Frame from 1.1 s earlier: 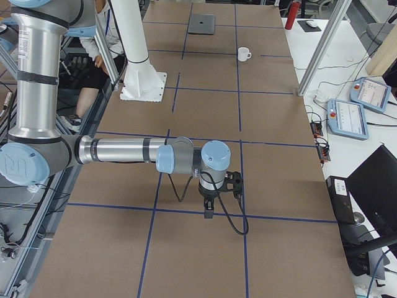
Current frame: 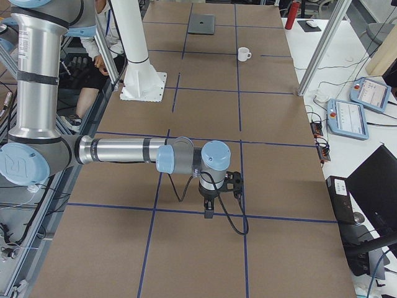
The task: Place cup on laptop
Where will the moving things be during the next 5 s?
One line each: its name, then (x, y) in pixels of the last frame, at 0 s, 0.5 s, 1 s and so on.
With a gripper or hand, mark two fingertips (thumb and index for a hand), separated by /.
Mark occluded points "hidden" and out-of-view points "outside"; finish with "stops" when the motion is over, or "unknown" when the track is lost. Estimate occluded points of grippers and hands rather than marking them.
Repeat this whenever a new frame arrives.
white cup: (244, 54) (244, 54) (244, 54) (244, 54) (244, 54) (244, 54) (244, 54) (244, 41) (245, 22) (231, 18) (217, 15)
right gripper: outside outside (249, 25)/(249, 22) (252, 35)/(253, 32) (257, 49)/(258, 47) (254, 53)/(255, 50) (250, 56)/(251, 54) (250, 44)/(251, 42) (252, 25)/(252, 24) (238, 21)/(238, 20) (223, 18)/(224, 17)
seated person's hand: (100, 65)/(97, 67) (100, 64)/(96, 66) (99, 63)/(95, 65) (99, 62)/(96, 64) (100, 61)/(97, 63) (99, 60)/(97, 61) (98, 58)/(96, 60) (105, 54)/(102, 57) (115, 50)/(111, 53) stops

